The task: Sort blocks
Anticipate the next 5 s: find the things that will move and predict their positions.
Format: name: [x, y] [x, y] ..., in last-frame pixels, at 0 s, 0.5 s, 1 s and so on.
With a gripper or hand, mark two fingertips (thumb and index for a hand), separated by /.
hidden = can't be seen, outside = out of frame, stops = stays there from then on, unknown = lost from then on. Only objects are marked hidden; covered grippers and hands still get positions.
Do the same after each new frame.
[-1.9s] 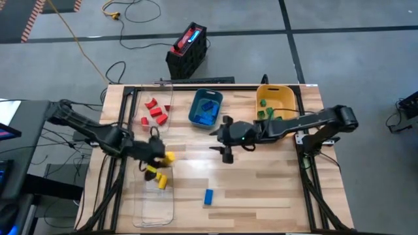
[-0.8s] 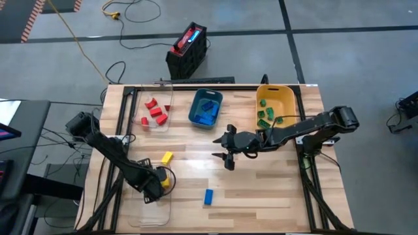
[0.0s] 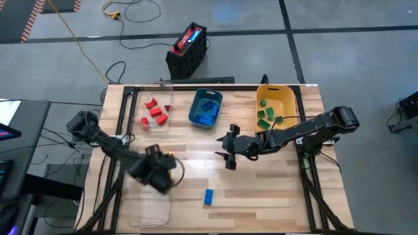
robot's left gripper: [163, 162]/[166, 174] [177, 147]/[179, 159] [179, 146]/[181, 158] [177, 140]/[181, 151] [182, 147]/[186, 159] [220, 161]/[219, 174] [215, 153]/[214, 164] [188, 142]/[192, 151] [170, 148]/[176, 155] [166, 147]/[172, 154] [166, 147]/[173, 154]
robot's right gripper: [215, 153]/[217, 141] [218, 152]/[220, 140] [222, 149]/[225, 138] [219, 147]/[222, 135] [213, 148]/[214, 135] [221, 135]/[223, 123] [228, 135]/[230, 123] [223, 140]/[227, 129] [222, 137]/[225, 126] [219, 135]/[222, 124] [219, 137]/[222, 126]

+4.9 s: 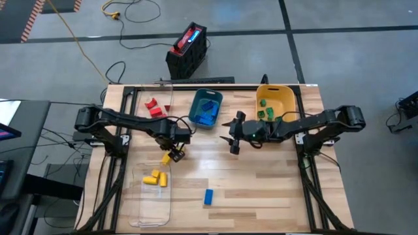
yellow rectangular block: [167, 158] [167, 158] [165, 157] [164, 157] [170, 153] hidden hidden [153, 195] hidden hidden hidden
blue rectangular block: [208, 197] [208, 197] [208, 197] [208, 197] [208, 197] [208, 197] [208, 197] [208, 197] [208, 197] [206, 196] [204, 185]
robot's left gripper: [166, 147]/[172, 154] [166, 150]/[172, 158] [165, 153]/[170, 160] [167, 154]/[169, 158] [183, 146]/[184, 150] [169, 171]/[170, 177] [152, 176]/[154, 185] [152, 171]/[154, 183] [159, 170]/[160, 182] stops
robot's right gripper: [219, 136]/[222, 125] [219, 137]/[222, 126] [219, 137]/[222, 126] [219, 137]/[222, 126] [220, 137]/[222, 125] [224, 132]/[227, 121] [221, 162]/[219, 149] [217, 197]/[208, 187] [213, 203]/[204, 195] [213, 200]/[204, 193] [208, 189]/[206, 186]

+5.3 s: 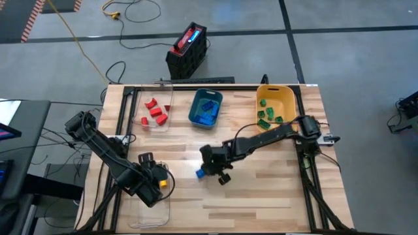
blue rectangular block: [202, 172] [221, 159] hidden hidden hidden hidden hidden hidden hidden hidden hidden
robot's left gripper: [156, 170]/[158, 182] [156, 171]/[158, 183] [156, 172]/[158, 183] [164, 162]/[164, 174] [165, 162]/[164, 173] [162, 164]/[162, 176] [162, 165]/[162, 177] stops
robot's right gripper: [206, 174]/[204, 172] [209, 158]/[209, 158] [222, 162]/[222, 153] [221, 160]/[227, 150] [219, 161]/[227, 153] [220, 161]/[228, 152] [225, 161]/[230, 154] [224, 155]/[228, 149] [221, 156]/[227, 148] [219, 157]/[228, 147] [220, 160]/[228, 150]

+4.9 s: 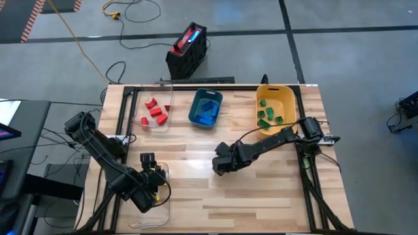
blue rectangular block: hidden hidden [204, 127] [206, 108] stops
robot's left gripper: [159, 168]/[160, 179] [160, 167]/[160, 179] [164, 160]/[164, 171] [168, 155]/[168, 168] [169, 154]/[170, 167] [168, 152]/[170, 164] [174, 133]/[175, 142] [169, 137]/[170, 142] [164, 138]/[164, 141] [160, 138]/[160, 141] [157, 163]/[155, 166]
robot's right gripper: [218, 160]/[227, 150] [222, 157]/[225, 153] [205, 133]/[207, 129] [205, 105]/[208, 101] [206, 110]/[210, 103] [225, 107]/[228, 98] [252, 113]/[254, 105] [259, 122]/[261, 116] [263, 127]/[264, 123] [262, 132]/[263, 127] [265, 142]/[264, 138]

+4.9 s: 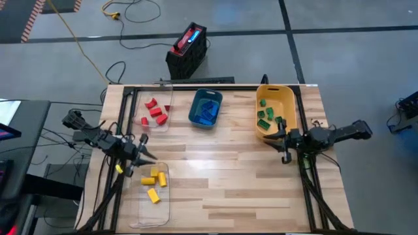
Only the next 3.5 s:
human hand: outside outside outside outside [0, 224]/[3, 214] [0, 216]/[9, 204] [0, 216]/[2, 206] [0, 218]/[4, 208]

